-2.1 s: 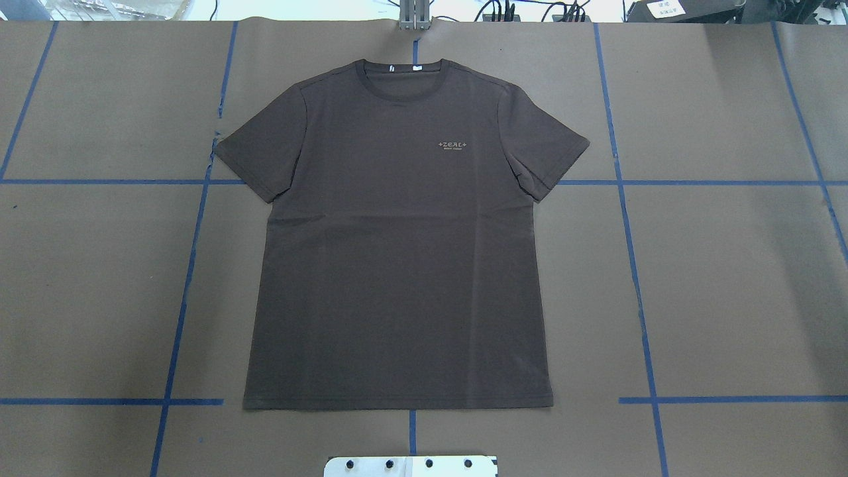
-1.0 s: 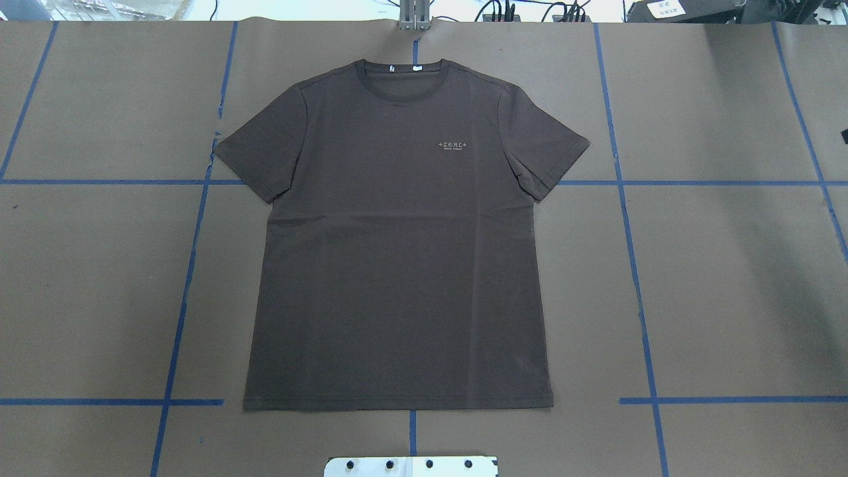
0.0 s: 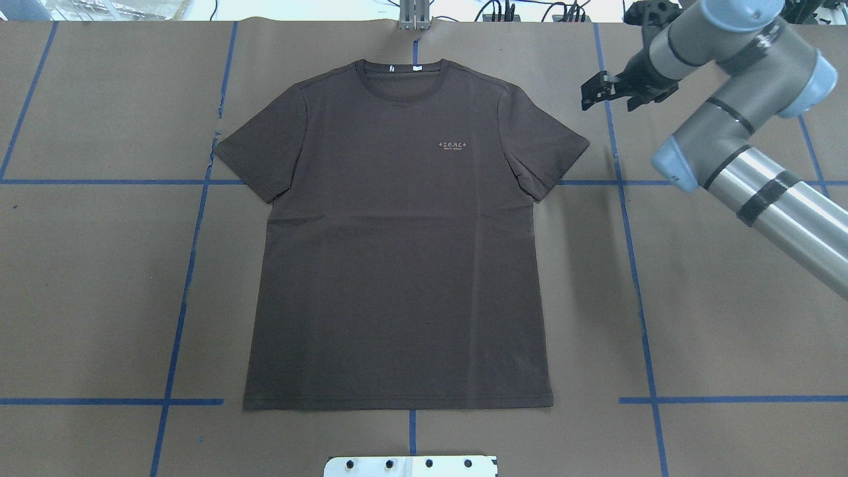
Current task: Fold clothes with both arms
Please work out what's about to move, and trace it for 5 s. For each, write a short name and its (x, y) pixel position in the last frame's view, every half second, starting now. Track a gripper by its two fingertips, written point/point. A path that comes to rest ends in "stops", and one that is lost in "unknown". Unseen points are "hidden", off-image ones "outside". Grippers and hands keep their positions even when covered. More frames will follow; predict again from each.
robot's left gripper: outside outside outside outside outside outside outside outside (11, 83)/(60, 92) (144, 110)/(189, 101) (192, 129)/(236, 122)
robot's right gripper: (588, 107)/(629, 107) (555, 126)/(597, 129) (558, 140)/(599, 142) (566, 142)/(593, 143) (572, 139)/(575, 139) (528, 117)/(528, 117) (447, 112)/(447, 112) (436, 113)/(452, 111) (447, 113)/(493, 116) (508, 124)/(560, 130) (522, 129)/(573, 134)

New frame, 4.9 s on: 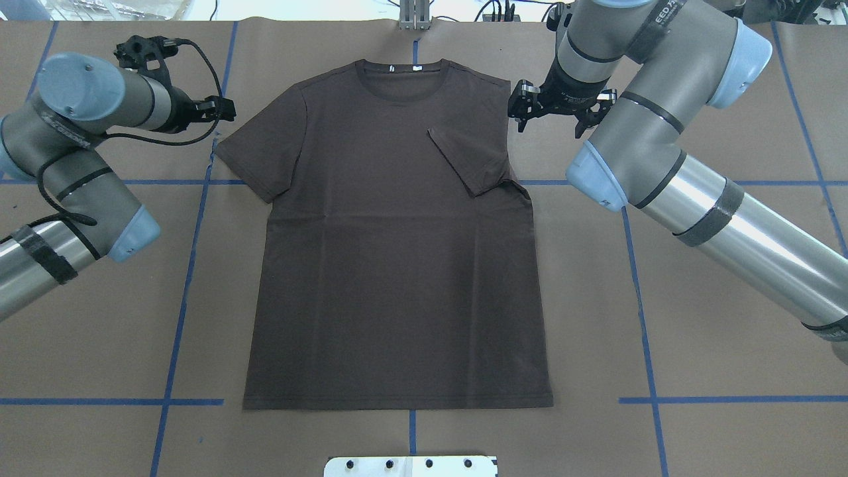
robot's left gripper: (187, 125)/(230, 117) (198, 139)/(241, 133) (203, 144)/(244, 139) (208, 148)/(244, 143) (224, 146)/(236, 144) (251, 131)/(252, 130) (321, 102)/(322, 102) (348, 110)/(353, 109) (343, 117)/(377, 108) (296, 148)/(344, 142) (245, 175)/(295, 170)
robot's right gripper: (521, 129)/(573, 135) (520, 129)/(571, 134) (520, 129)/(571, 135) (521, 129)/(572, 134) (521, 129)/(572, 134) (523, 129)/(573, 134) (524, 127)/(575, 132) (524, 130)/(575, 135) (529, 137)/(579, 142) (523, 212)/(574, 221) (509, 344)/(560, 356)

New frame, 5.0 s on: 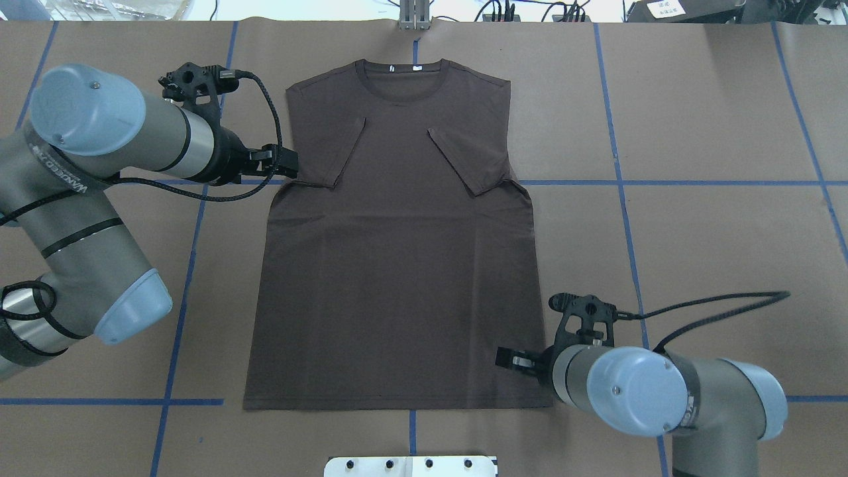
robot's left gripper: (244, 176)/(295, 171) (240, 180)/(291, 176) (239, 181)/(290, 176) (238, 181)/(289, 177) (238, 181)/(289, 177) (229, 185)/(280, 181) (227, 187)/(278, 182) (244, 228)/(294, 214) (235, 341)/(285, 316) (228, 403)/(277, 376) (229, 424)/(276, 398)
robot's right gripper: (509, 352)/(560, 364) (528, 394)/(579, 404) (527, 401)/(573, 410) (529, 404)/(572, 413) (532, 405)/(569, 413) (545, 405)/(554, 407) (548, 404)/(548, 404) (545, 393)/(545, 393) (541, 384)/(541, 384) (532, 380)/(532, 380) (529, 380)/(529, 380)

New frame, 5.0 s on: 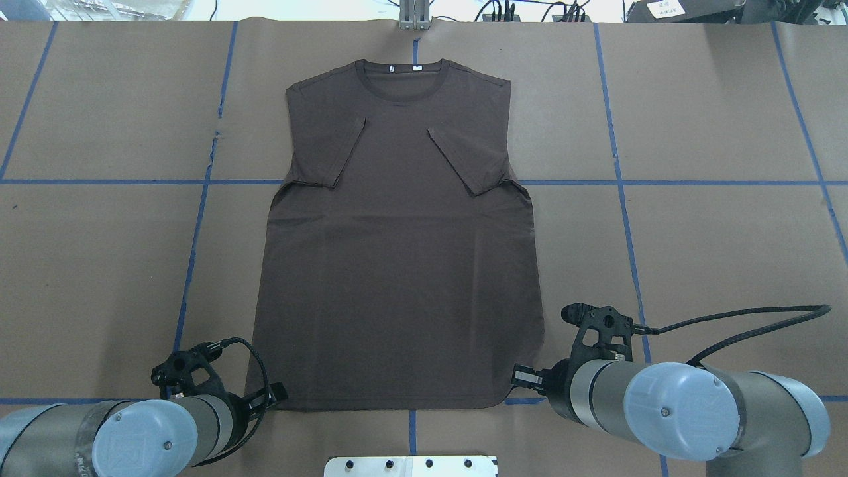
dark brown T-shirt: (399, 241) (399, 241) (399, 241) (399, 241) (398, 242) (398, 242) (398, 258) (399, 281) (400, 305) (397, 291) (394, 246)
robot's left gripper: (229, 424)/(276, 398) (229, 424)/(275, 400) (228, 418)/(272, 395) (230, 414)/(269, 393) (238, 411)/(264, 397) (243, 408)/(262, 398) (255, 401)/(256, 400) (262, 417)/(264, 417) outside (249, 428)/(251, 428) (237, 295)/(238, 294)
robot's right gripper: (529, 380)/(529, 380) (529, 378)/(530, 378) (530, 377)/(530, 377) (531, 379)/(531, 379) (531, 379)/(531, 379) (531, 377)/(532, 377) (531, 377)/(532, 377) (546, 402)/(546, 402) (568, 465)/(569, 465) (560, 386)/(560, 386) (550, 253)/(550, 253)

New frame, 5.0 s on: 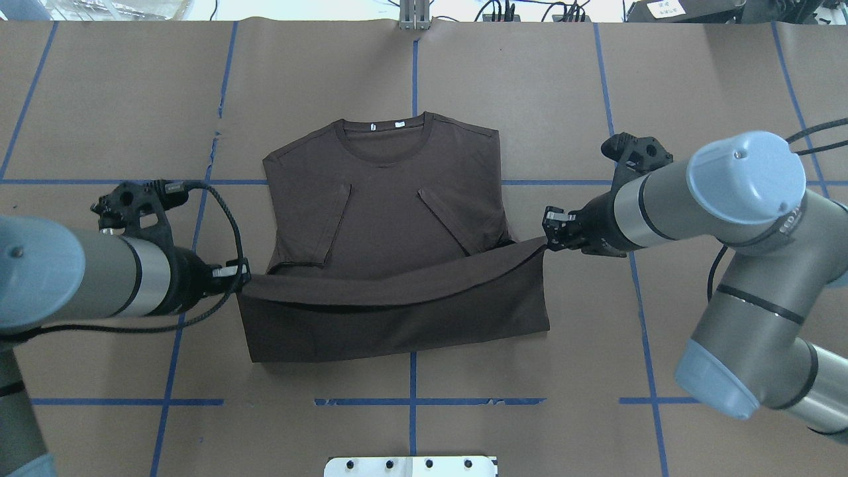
dark brown T-shirt: (394, 241) (388, 225) (384, 216) (385, 207) (386, 200) (387, 197) (387, 198) (387, 200) (387, 200) (387, 200) (406, 213)
robot's left gripper: (237, 284)/(238, 283) (232, 189)/(233, 189) (243, 154)/(245, 154) (246, 146)/(247, 146) (244, 133)/(245, 133) (250, 129)/(251, 129) (248, 129)/(259, 126) (232, 132)/(276, 121) (234, 128)/(282, 117) stops
robot's right gripper: (552, 244)/(552, 244) (544, 177)/(544, 177) (513, 143)/(513, 143) (511, 120)/(511, 120) (522, 106)/(522, 106) (515, 104)/(515, 104) (503, 99)/(517, 106) (494, 114)/(533, 135) (508, 204)/(551, 220) (499, 241)/(538, 252) (518, 251)/(519, 251)

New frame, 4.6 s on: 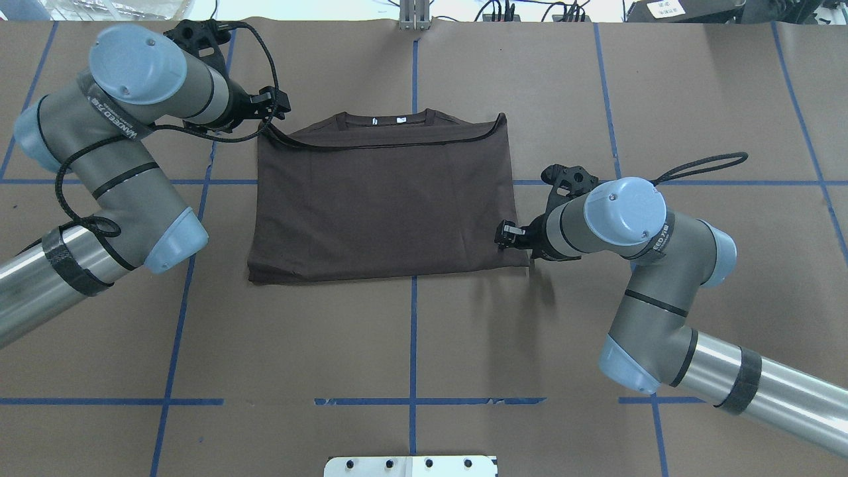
dark brown T-shirt: (387, 200) (412, 217) (437, 233) (489, 292) (492, 301) (492, 302) (492, 302) (492, 302) (492, 302) (491, 301) (473, 288)
robot's left gripper: (233, 127)/(281, 115) (234, 126)/(283, 114) (238, 124)/(286, 112) (245, 125)/(293, 112) (270, 202)/(318, 180) (312, 302)/(352, 278) (328, 312)/(358, 293) (330, 320)/(357, 304) (334, 332)/(358, 318) (346, 321)/(347, 321) (323, 273)/(324, 273)
robot's right gripper: (501, 244)/(535, 254) (520, 252)/(520, 252) (561, 288)/(562, 288) (625, 401)/(625, 401) (576, 359)/(611, 364) (548, 265)/(595, 279) (541, 247)/(588, 262) (541, 245)/(587, 259) (542, 243)/(588, 257) stops

